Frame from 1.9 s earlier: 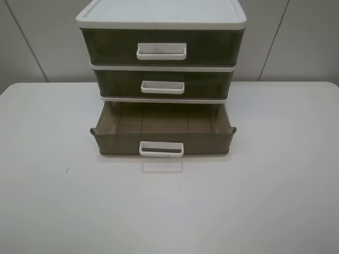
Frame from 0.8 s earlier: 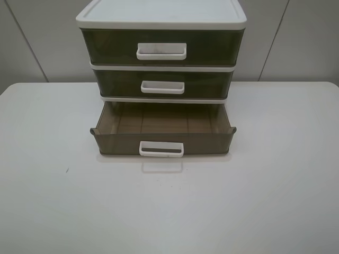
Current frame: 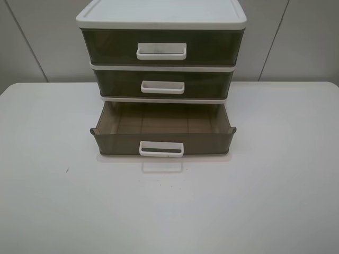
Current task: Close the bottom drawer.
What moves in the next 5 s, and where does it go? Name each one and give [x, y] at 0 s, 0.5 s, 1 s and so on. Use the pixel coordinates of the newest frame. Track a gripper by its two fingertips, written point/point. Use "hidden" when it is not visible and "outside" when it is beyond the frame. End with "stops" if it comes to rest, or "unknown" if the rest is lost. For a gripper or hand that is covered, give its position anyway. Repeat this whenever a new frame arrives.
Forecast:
translucent olive drawer with white handle: [163, 128] [163, 128] [163, 128] [163, 128] [163, 128] [163, 128] [163, 128] [163, 128] [164, 126] [164, 122] [164, 118]
black robot gripper: outside outside [188, 124]/[188, 115] [176, 143]/[175, 129] [163, 163]/[168, 141] [160, 163]/[172, 140] [152, 159]/[167, 139] [147, 159]/[163, 141] [146, 154]/[164, 137] [142, 143]/[162, 130] [137, 135]/[158, 123]

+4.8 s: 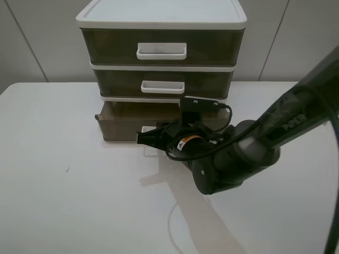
translucent olive drawer with white handle: [164, 120] [163, 117] [163, 114] stops
black robot gripper: [138, 138]/[158, 125] [136, 132]/[158, 120] [135, 127]/[159, 116] [135, 125]/[159, 114] [127, 135]/[152, 119] [174, 137]/[192, 122] [239, 134]/[247, 124] [286, 132]/[286, 125] outside outside outside

